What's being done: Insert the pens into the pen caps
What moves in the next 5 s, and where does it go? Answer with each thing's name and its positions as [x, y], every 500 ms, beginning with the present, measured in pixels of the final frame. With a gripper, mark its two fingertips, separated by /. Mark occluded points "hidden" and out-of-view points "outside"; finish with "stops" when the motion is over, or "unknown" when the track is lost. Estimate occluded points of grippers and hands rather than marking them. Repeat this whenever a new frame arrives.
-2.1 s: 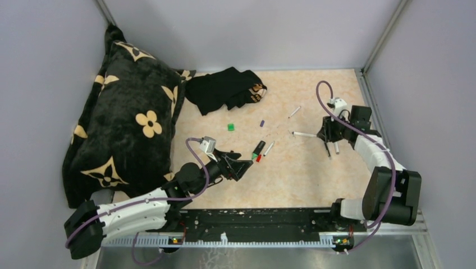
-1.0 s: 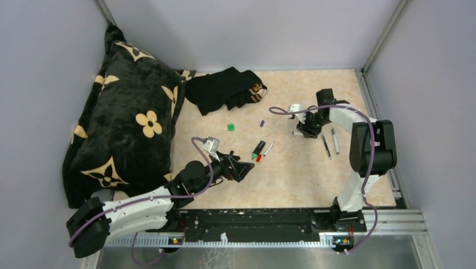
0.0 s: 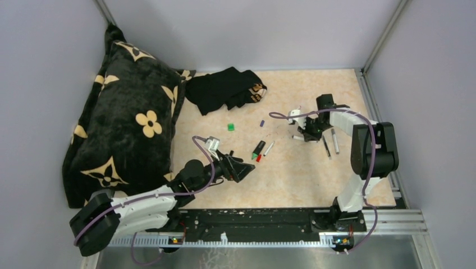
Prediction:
white marker pen: [304, 138] [296, 145] [287, 153] hidden hidden hidden [262, 143] [265, 136] [270, 131] [272, 139] [275, 150]
robot's left gripper: [243, 160]/[254, 166] [251, 163]/[260, 166] [258, 155]/[268, 156] [271, 161]/[277, 161] [276, 168]/[277, 168] [268, 167]/[269, 167] [262, 152]/[263, 153] [262, 142]/[264, 143] [271, 141]/[272, 141] [271, 141]/[277, 145] [260, 147]/[271, 165]
robot's right gripper: [305, 140]/[305, 140] [299, 138]/[299, 138] [286, 153]/[286, 153] [279, 160]/[279, 160] [279, 161]/[279, 161] [280, 164]/[277, 152] [277, 156]/[277, 143] [271, 135]/[273, 130] [267, 134]/[269, 133] [268, 134]/[268, 134] [272, 151]/[272, 151]

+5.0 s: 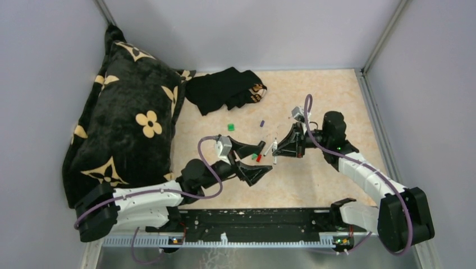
white marker pen: [275, 151] [276, 157] [277, 159] [277, 155] [277, 149] [276, 148] [275, 146] [277, 144] [281, 139] [286, 135] [292, 131]
robot's left gripper: [261, 147]/[271, 165] [268, 147]/[274, 161] [279, 150]/[281, 157] [281, 152]/[281, 152] [276, 136]/[276, 136] [277, 136]/[277, 136] [275, 136]/[275, 136] [274, 136]/[274, 136] [268, 136]/[272, 140] [261, 123]/[272, 130] [258, 119]/[266, 121]
robot's right gripper: [273, 152]/[272, 152] [274, 161]/[274, 161] [274, 162]/[274, 162] [275, 163]/[274, 161] [271, 161]/[270, 155] [269, 154]/[269, 150] [268, 157]/[267, 152] [268, 156]/[267, 153] [269, 155]/[269, 155] [283, 142]/[283, 141] [289, 136]/[289, 136]

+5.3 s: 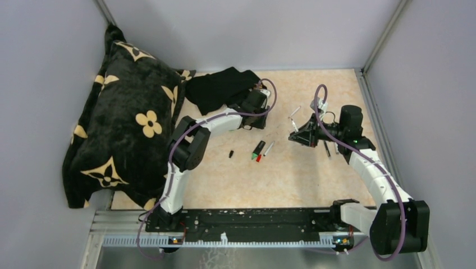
robot's left gripper: [259, 123]/[265, 124] [260, 121]/[263, 122] [260, 123]/[260, 123] [254, 129]/[254, 129] [257, 182]/[257, 182] [254, 178]/[255, 182] [256, 168]/[257, 170] [251, 186]/[251, 186] [251, 187]/[251, 187] [252, 174]/[252, 174] [243, 164]/[251, 167]

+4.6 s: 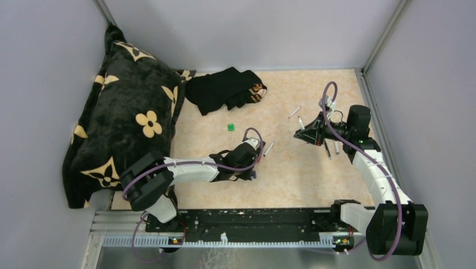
white marker pen: [302, 126] [302, 126] [302, 126] [302, 126] [302, 126] [302, 126] [302, 126] [302, 126] [301, 128] [296, 135] [292, 139]
purple pen cap: [254, 175] [254, 175] [254, 175] [254, 175] hidden hidden hidden hidden hidden [270, 135] [273, 129]
robot's left gripper: [252, 174]/[252, 174] [239, 160]/[253, 165] [240, 165]/[249, 166] [245, 170]/[255, 170] [249, 173]/[256, 174] [251, 174]/[255, 175] [253, 174]/[255, 175] [251, 175]/[251, 175] [259, 154]/[259, 154] [269, 138]/[269, 138] [274, 127]/[274, 127]
robot's right gripper: [295, 134]/[295, 133] [295, 134]/[295, 133] [295, 134]/[295, 133] [295, 134]/[295, 133] [295, 134]/[295, 133] [295, 134]/[295, 133] [295, 133]/[295, 133] [295, 134]/[295, 133] [294, 135]/[294, 135] [288, 144]/[288, 143] [283, 149]/[283, 148]

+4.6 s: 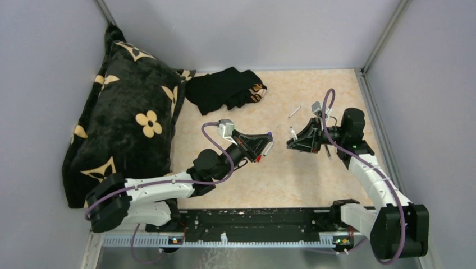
purple pen cap: [270, 135] [273, 127] [277, 123] [279, 124] [280, 125] [281, 125] [281, 126] [281, 127] stops
robot's left gripper: [270, 135]/[270, 135] [274, 125]/[274, 125] [277, 123]/[277, 123] [280, 124]/[280, 124] [281, 124]/[281, 124] [281, 125]/[281, 125] [281, 125]/[281, 125] [282, 126]/[282, 126] [283, 129]/[283, 129] [282, 130]/[283, 130] [273, 131]/[282, 139]

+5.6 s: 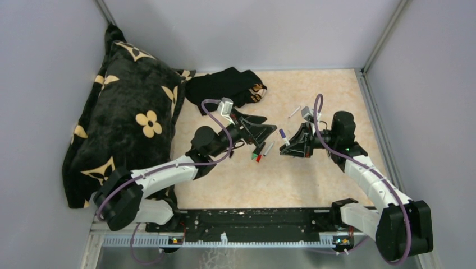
white marker pen: [288, 144] [288, 144] [288, 144] [288, 144] [289, 144] [290, 146] [293, 146] stops
robot's left gripper: [267, 118]/[276, 127] [281, 126]/[285, 130] [284, 125]/[287, 129] [288, 128]/[289, 129] [289, 127]/[290, 128] [290, 129]/[291, 130] [293, 132]/[294, 132] [293, 132]/[294, 133] [294, 132]/[295, 133] [294, 146]/[297, 147] [282, 170]/[290, 178]
robot's right gripper: [280, 152]/[280, 151] [280, 152]/[280, 151] [280, 152]/[280, 151] [280, 152]/[280, 151] [280, 151]/[280, 151] [282, 152]/[282, 152] [284, 155]/[284, 154] [290, 149]/[290, 149] [289, 147]/[289, 146] [288, 149]/[288, 149] [288, 146]/[288, 145]

